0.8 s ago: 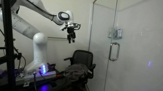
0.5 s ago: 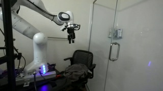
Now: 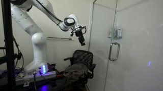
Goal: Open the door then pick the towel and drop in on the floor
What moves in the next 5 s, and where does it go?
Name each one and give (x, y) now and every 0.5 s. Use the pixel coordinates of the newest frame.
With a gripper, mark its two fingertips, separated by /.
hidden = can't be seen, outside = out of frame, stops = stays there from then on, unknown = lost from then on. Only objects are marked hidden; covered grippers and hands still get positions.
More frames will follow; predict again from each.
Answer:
gripper: (84, 45)/(82, 46) (89, 46)/(87, 47) (93, 51)/(90, 50) (106, 49)/(102, 50) (105, 50)/(101, 50) (108, 51)/(105, 51) (111, 50)/(108, 50) (112, 49)/(109, 49) (111, 51)/(109, 51) (111, 52)/(110, 52) (110, 52)/(109, 52)

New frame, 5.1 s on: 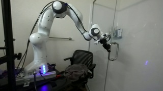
gripper: (110, 52)/(109, 52) (106, 52)/(105, 52) (107, 41)/(106, 42) (107, 34)/(104, 37) (106, 43)/(101, 44) (110, 48)/(106, 48) (112, 49)/(108, 49) (112, 52)/(109, 51) (113, 53)/(111, 53) (112, 53)/(111, 53) (109, 53)/(109, 53)

